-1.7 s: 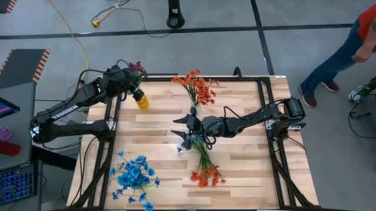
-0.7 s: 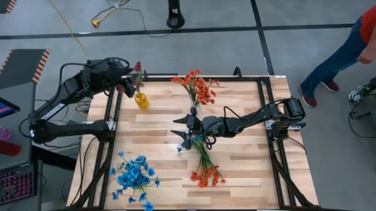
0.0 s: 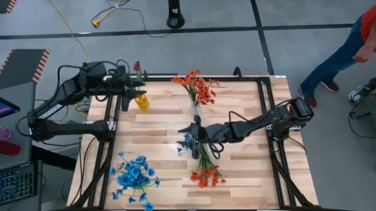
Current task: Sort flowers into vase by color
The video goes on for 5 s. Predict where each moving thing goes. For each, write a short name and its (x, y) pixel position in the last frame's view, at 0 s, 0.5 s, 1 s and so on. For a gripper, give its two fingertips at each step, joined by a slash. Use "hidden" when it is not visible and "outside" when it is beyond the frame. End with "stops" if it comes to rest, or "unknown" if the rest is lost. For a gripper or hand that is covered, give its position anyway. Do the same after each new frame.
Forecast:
blue flower bunch: (196, 145) (196, 145) (196, 145) (196, 145) (196, 145) (196, 145) (197, 145) (193, 146) (189, 148) (186, 141) (178, 129)
robot's left gripper: (145, 85)/(146, 91) (157, 107)/(156, 114) (169, 120)/(168, 127) (174, 124)/(173, 131) (174, 124)/(173, 131) (175, 124)/(174, 131) (175, 124)/(174, 131) (175, 124)/(174, 131) (175, 124)/(174, 131) (175, 123)/(174, 130) (169, 125)/(167, 132)
robot's right gripper: (177, 142)/(178, 132) (191, 160)/(193, 151) (205, 160)/(210, 153) (209, 163)/(213, 155) (209, 164)/(214, 157) (208, 166)/(212, 160) (208, 165)/(210, 162) (207, 163)/(209, 160) (206, 162)/(207, 161) (203, 154)/(203, 153) (196, 142)/(197, 140)

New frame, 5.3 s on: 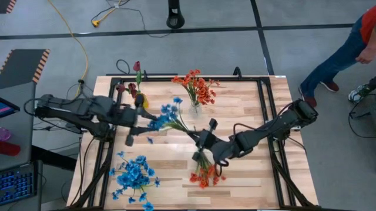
blue flower bunch: (172, 121) (169, 102) (169, 103) (170, 109) (170, 115) (168, 114) (167, 113) (167, 113) (163, 113) (137, 113) (126, 127)
robot's left gripper: (159, 120)/(158, 129) (135, 107)/(133, 117) (150, 113)/(148, 122) (168, 117)/(167, 126) (175, 115)/(175, 124) (177, 114)/(177, 123) (179, 112)/(179, 121) (179, 116)/(179, 117) (176, 116)/(176, 117) (149, 119)/(149, 120) (138, 134)/(138, 134)
robot's right gripper: (188, 133)/(189, 131) (182, 110)/(184, 109) (174, 113)/(174, 111) (172, 121)/(172, 119) (173, 121)/(173, 119) (172, 121)/(172, 119) (172, 121)/(172, 119) (172, 121)/(172, 119) (172, 127)/(172, 117) (172, 139)/(171, 127) (168, 153)/(167, 141)

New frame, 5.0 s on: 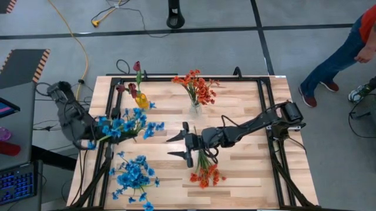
blue flower bunch: (126, 127) (108, 136) (103, 153) (105, 163) (108, 161) (112, 160) (117, 160) (122, 157) (127, 159) stops
robot's left gripper: (138, 134)/(138, 134) (123, 143)/(123, 143) (117, 158)/(117, 158) (119, 169)/(119, 169) (123, 168)/(123, 168) (127, 166)/(127, 166) (129, 168)/(129, 168) (132, 165)/(132, 165) (136, 164)/(136, 164) (136, 163)/(136, 166) (132, 159)/(132, 166)

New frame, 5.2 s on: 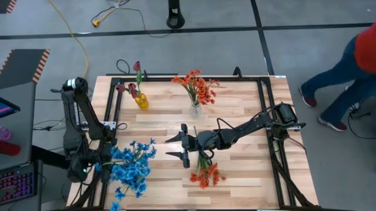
robot's left gripper: (130, 159)/(129, 167) (123, 164)/(120, 171) (116, 166)/(112, 171) (118, 165)/(115, 171) (118, 164)/(115, 170) (118, 164)/(115, 170) (119, 164)/(116, 170) (119, 164)/(116, 170) (118, 164)/(116, 170) (119, 164)/(116, 170) (121, 161)/(119, 167)
robot's right gripper: (166, 153)/(166, 142) (166, 153)/(166, 142) (166, 153)/(166, 142) (161, 156)/(161, 145) (141, 163)/(141, 152) (136, 173)/(137, 162) (137, 174)/(137, 163) (137, 177)/(137, 161) (137, 176)/(137, 159) stops

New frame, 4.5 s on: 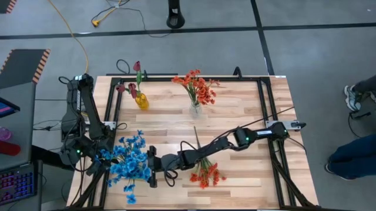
orange flower bunch: (205, 167) (205, 167) (205, 167) (205, 167) (205, 167) (205, 167) (205, 167) (205, 167) (202, 166) (199, 165) (196, 164)
robot's left gripper: (119, 164)/(116, 170) (121, 161)/(119, 167) (113, 168)/(112, 173) (103, 165)/(103, 167) (109, 144)/(108, 146) (118, 120)/(117, 123) (119, 116)/(118, 120) (119, 115)/(118, 119) (119, 115)/(118, 119) (120, 114)/(119, 118) (120, 112)/(119, 116)
robot's right gripper: (135, 177)/(136, 161) (135, 174)/(136, 158) (135, 174)/(136, 158) (135, 173)/(136, 157) (140, 172)/(141, 156) (161, 170)/(160, 153) (198, 158)/(190, 145) (211, 153)/(199, 145) (210, 154)/(199, 150) (209, 155)/(201, 151) (205, 153)/(204, 152)

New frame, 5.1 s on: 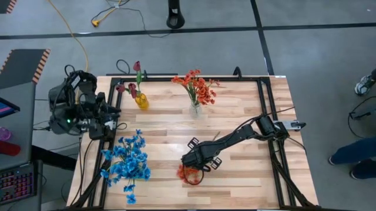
orange flower bunch: (195, 164) (188, 154) (182, 145) (177, 139) (177, 133) (177, 131) (174, 120) (177, 113) (190, 108) stops
robot's left gripper: (121, 112)/(121, 116) (125, 117)/(125, 121) (126, 119)/(126, 124) (131, 118)/(132, 123) (141, 118)/(142, 123) (151, 118)/(151, 124) (152, 112)/(152, 115) (146, 110)/(146, 110) stops
robot's right gripper: (204, 153)/(204, 152) (198, 149)/(198, 149) (191, 138)/(190, 138) (187, 132)/(187, 131) (186, 128)/(186, 127) (187, 126)/(186, 126) (179, 117)/(179, 117) (184, 111)/(184, 110) (187, 106)/(187, 105) (188, 103)/(188, 102) (192, 105)/(192, 104)

